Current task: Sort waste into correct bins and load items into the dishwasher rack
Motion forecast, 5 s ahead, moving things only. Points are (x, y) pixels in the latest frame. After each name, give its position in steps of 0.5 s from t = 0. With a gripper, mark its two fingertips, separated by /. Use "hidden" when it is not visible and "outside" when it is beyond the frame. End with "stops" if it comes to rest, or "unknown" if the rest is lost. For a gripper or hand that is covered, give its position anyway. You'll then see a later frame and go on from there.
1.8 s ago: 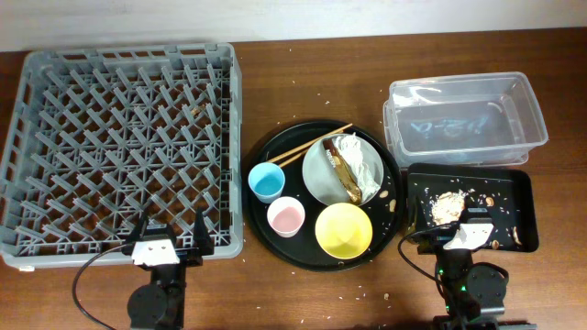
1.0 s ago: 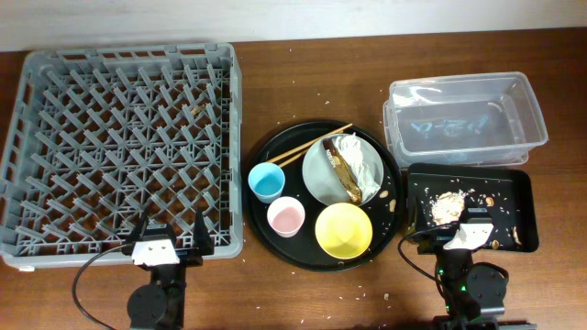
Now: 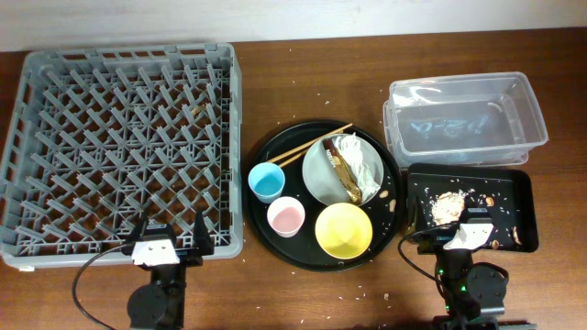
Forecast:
gold snack wrapper: (342, 171) (342, 171) (347, 165) (352, 158) (357, 151) (353, 158) (348, 165) (420, 136) (455, 135) (459, 138) (458, 140)
crumpled white napkin: (359, 165) (359, 165) (362, 164) (365, 163) (369, 161) (365, 163) (360, 166) (360, 166) (360, 166) (390, 151) (429, 132)
robot's left gripper: (148, 211)/(197, 206) (158, 203)/(208, 205) (184, 130)/(233, 134) (205, 145)/(249, 149) stops
robot's right gripper: (417, 197)/(464, 198) (412, 196)/(459, 193) (402, 130)/(450, 125) (342, 173)/(357, 171) (356, 146)/(357, 146) (345, 149)/(366, 147) (345, 169)/(346, 169) (437, 117)/(437, 117) (328, 154)/(370, 150) (360, 143)/(360, 143) (385, 121)/(422, 128)

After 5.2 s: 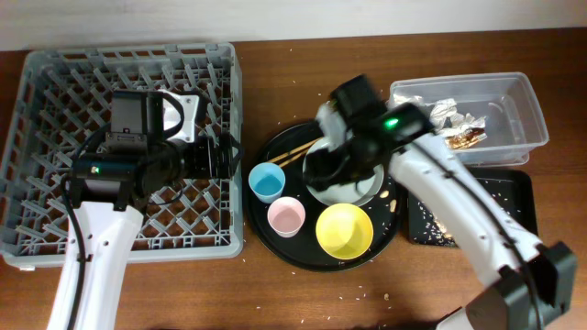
pink cup: (286, 216) (284, 222) (284, 160) (287, 138) (81, 201) (107, 203) (106, 201) (105, 200) hidden hidden hidden
blue cup: (267, 182) (267, 182) (267, 182) (267, 182) (267, 182) (267, 182) (268, 182) (279, 171) (288, 156) (275, 147) (251, 142)
robot's left gripper: (199, 146)/(243, 148) (182, 158)/(226, 149) (266, 138)/(267, 152) (277, 146)/(280, 153) (70, 213)/(87, 187) (92, 217)/(113, 183) (140, 154)/(184, 136) (183, 143)/(219, 129) (271, 151)/(277, 151) (277, 152)/(277, 155) (275, 145)/(280, 148)
robot's right gripper: (309, 180)/(337, 174) (301, 218)/(301, 218) (305, 142)/(305, 142) (302, 134)/(310, 109) (312, 156)/(347, 141) (314, 154)/(351, 139) (267, 176)/(294, 168) (308, 147)/(308, 147) (291, 145)/(291, 144) (293, 120)/(292, 120) (301, 115)/(306, 103)

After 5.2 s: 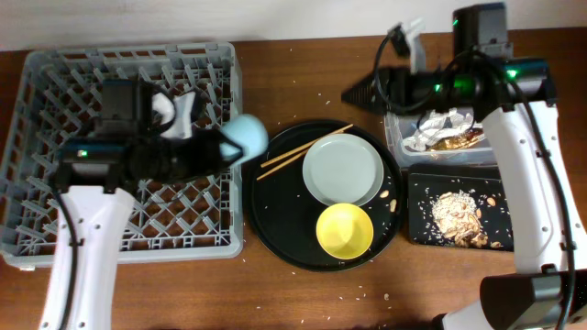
blue cup: (242, 139) (147, 179) (157, 179) (162, 178) (162, 178) (162, 178) (162, 178) (162, 178) (162, 178) hidden hidden
yellow bowl: (344, 231) (344, 231) (344, 231) (344, 231) (344, 231) (344, 231) (344, 231) (344, 231) (303, 209) (200, 155) (161, 131)
robot's left gripper: (223, 158)/(246, 151) (131, 190)/(155, 172) (139, 192)/(179, 166) (158, 134)/(212, 139) (158, 134)/(212, 139) (158, 134)/(213, 139) (160, 132)/(214, 138) (290, 187)/(315, 193) (317, 223)/(317, 223) (159, 129)/(159, 129) (176, 149)/(176, 149)
robot's right gripper: (343, 99)/(362, 102) (313, 153)/(353, 143) (315, 152)/(356, 142) (329, 152)/(373, 154) (403, 134)/(461, 107) (407, 206)/(456, 196) (403, 203)/(452, 193) stops

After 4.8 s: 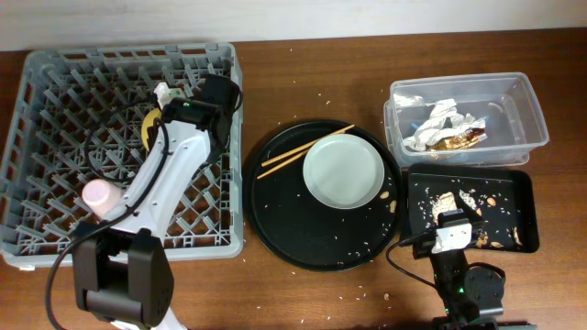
yellow bowl: (161, 131) hidden (212, 164) (211, 166) (204, 162) stops
grey plate: (343, 171) (343, 171) (327, 165) (248, 138) (193, 124) (138, 117) (126, 109) (136, 118) (137, 123) stops
wooden chopstick: (307, 145) (307, 145) (308, 145) (309, 147) (309, 148) (309, 148) (309, 148) (309, 148) (309, 148) (305, 148) (295, 150)
robot's left gripper: (153, 143)/(153, 143) (197, 163)/(220, 159) (299, 182)/(322, 188) (255, 130)/(255, 130) (156, 132)/(156, 132) (105, 107)/(105, 107) (111, 115)/(111, 115) (176, 97)/(220, 102) (305, 156)/(321, 166) (297, 150)/(310, 159) (293, 170)/(293, 171)

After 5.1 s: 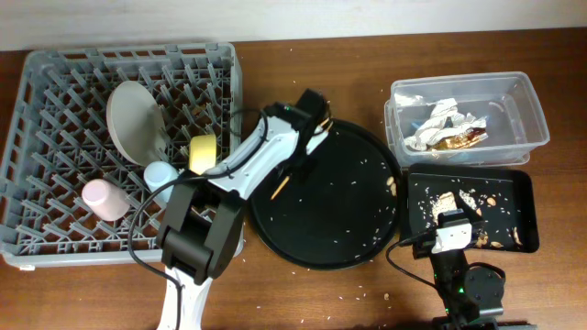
wooden chopstick: (293, 150) (291, 150) (291, 150) (291, 150) (291, 150) (286, 147) (260, 130) (234, 114) (224, 107) stops
wooden chopstick: (300, 160) (279, 127) (288, 139) (212, 116) (218, 121) stops
robot's left gripper: (294, 170)/(294, 170) (196, 105)/(196, 105) (283, 152)/(283, 152) (217, 118)/(217, 118) (218, 113)/(236, 111) (281, 145)/(292, 150) (298, 133)/(298, 133) (212, 106)/(232, 105) (118, 122)/(188, 119) (127, 71)/(198, 73) (144, 205)/(195, 200)

